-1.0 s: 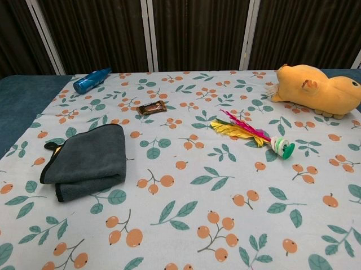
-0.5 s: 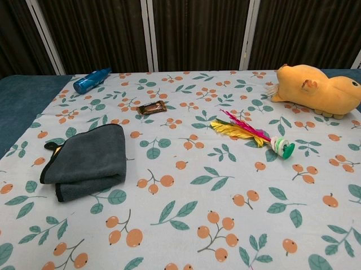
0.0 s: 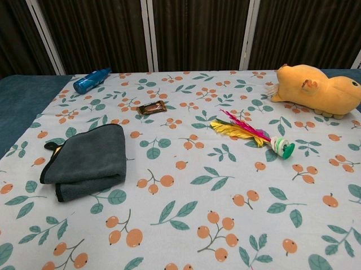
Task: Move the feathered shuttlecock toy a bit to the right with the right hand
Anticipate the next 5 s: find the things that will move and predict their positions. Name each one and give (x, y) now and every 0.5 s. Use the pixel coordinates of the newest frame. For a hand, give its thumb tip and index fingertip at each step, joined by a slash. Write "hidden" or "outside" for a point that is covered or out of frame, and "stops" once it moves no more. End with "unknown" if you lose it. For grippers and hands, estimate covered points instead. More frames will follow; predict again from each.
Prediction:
feathered shuttlecock toy: (255, 135) (255, 135) (255, 135) (255, 135) (255, 135) (255, 135) (255, 136) (255, 136) (249, 131) (241, 105) (283, 86)
right robot hand: outside (353, 107)/(360, 79) (250, 109)/(252, 91) (235, 112)/(241, 99) (226, 120)/(232, 111) (227, 120)/(232, 113) (228, 121)/(231, 118) (229, 123)/(230, 121) (224, 117)/(225, 115) (232, 85)/(235, 82) (288, 63)/(293, 58)

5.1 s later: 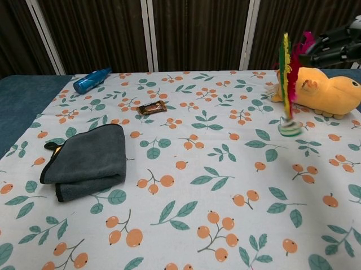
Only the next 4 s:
feathered shuttlecock toy: (291, 82) (305, 94) (318, 119) (322, 124) (321, 122) (322, 122) (325, 123) (330, 124) (331, 125)
right robot hand: (300, 59)/(305, 53) (333, 87)/(340, 72) (327, 94)/(333, 88) (329, 102)/(334, 97) (333, 101)/(339, 96) (335, 107)/(343, 101) outside outside outside

